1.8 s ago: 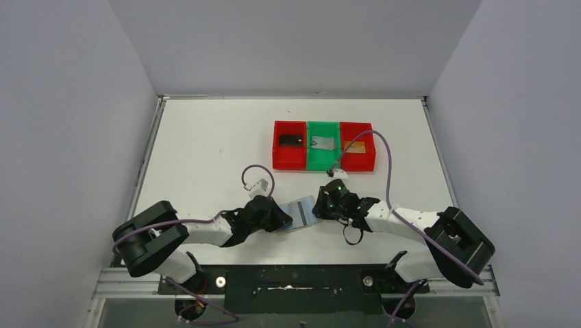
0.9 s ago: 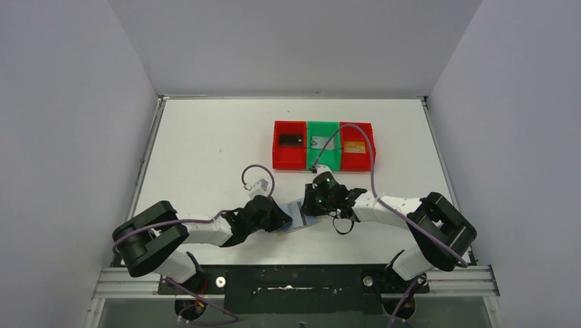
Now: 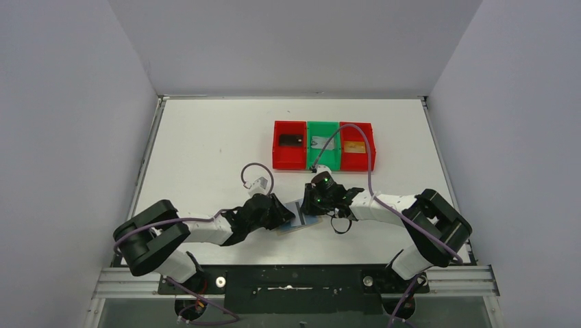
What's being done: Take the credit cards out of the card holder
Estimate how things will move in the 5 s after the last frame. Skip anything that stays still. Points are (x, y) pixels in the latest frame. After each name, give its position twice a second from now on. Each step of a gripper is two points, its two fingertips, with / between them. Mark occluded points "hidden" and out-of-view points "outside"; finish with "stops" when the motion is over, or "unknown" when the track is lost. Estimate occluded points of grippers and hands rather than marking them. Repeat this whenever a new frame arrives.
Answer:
silver card with black stripe: (294, 215) (294, 214) (286, 215) (282, 215) (279, 212) (275, 211) (274, 213) (278, 209) (284, 205) (290, 199) (291, 196)
left gripper: (295, 215)/(291, 220) (296, 214)/(293, 218) (288, 215)/(285, 218) (285, 215)/(282, 218) (281, 212)/(279, 216) (278, 212)/(275, 215) (276, 213)/(274, 216) (280, 210)/(277, 213) (284, 206)/(282, 210) (289, 201)/(287, 205) (290, 198)/(288, 202)
right gripper: (301, 209)/(306, 215) (301, 209)/(306, 215) (302, 208)/(307, 213) (312, 205)/(315, 212) (298, 212)/(302, 218) (289, 216)/(294, 222) (296, 214)/(300, 220) (311, 195)/(314, 203) (309, 186)/(319, 196) (297, 190)/(307, 199) (295, 192)/(300, 198)

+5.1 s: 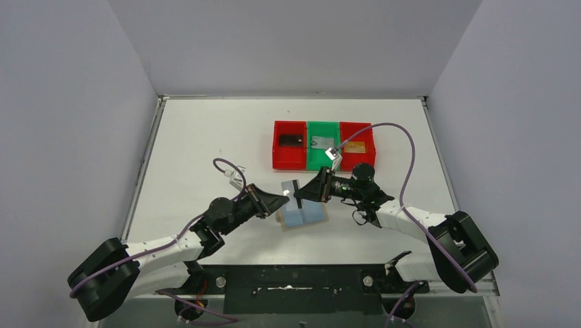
silver card with black stripe: (291, 195) (290, 194) (298, 189) (319, 171) (327, 152) (320, 143) hidden hidden hidden hidden (327, 142)
left gripper: (290, 198)/(288, 201) (289, 197)/(287, 201) (276, 187)/(285, 195) (243, 157)/(269, 177) (220, 140)/(235, 168) (211, 152)/(225, 181) (204, 150)/(219, 179) stops
right gripper: (295, 193)/(299, 198) (295, 192)/(298, 196) (302, 187)/(305, 192) (321, 171)/(323, 176) (328, 153)/(332, 157) (319, 144)/(323, 148) (317, 144)/(321, 149) (318, 144)/(320, 150) (319, 143)/(320, 150) (319, 140)/(323, 149) (315, 129)/(330, 147)

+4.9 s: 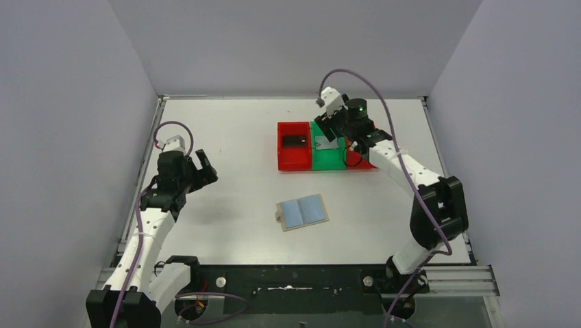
right gripper: (316, 120)/(330, 140) (312, 185)/(325, 186) (292, 206)/(303, 206) (280, 221)/(290, 218) (279, 222)/(289, 220) (284, 219)/(294, 218) (286, 216)/(296, 215) (289, 214)/(299, 214) (293, 215)/(303, 215) (295, 216)/(304, 216) (294, 202)/(309, 204)

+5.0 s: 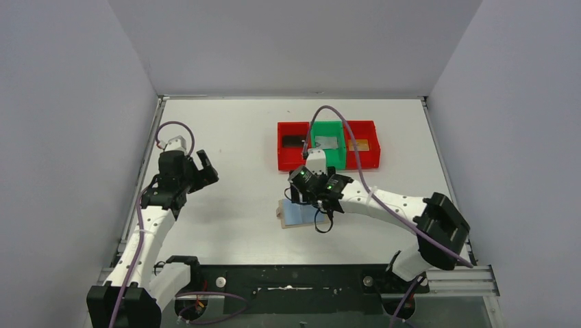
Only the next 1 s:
left gripper: (201, 150)/(218, 178) (193, 147)/(213, 172) (180, 149)/(203, 171)
right gripper: (294, 201)/(310, 203) (368, 157)/(384, 166) (374, 154)/(392, 163)

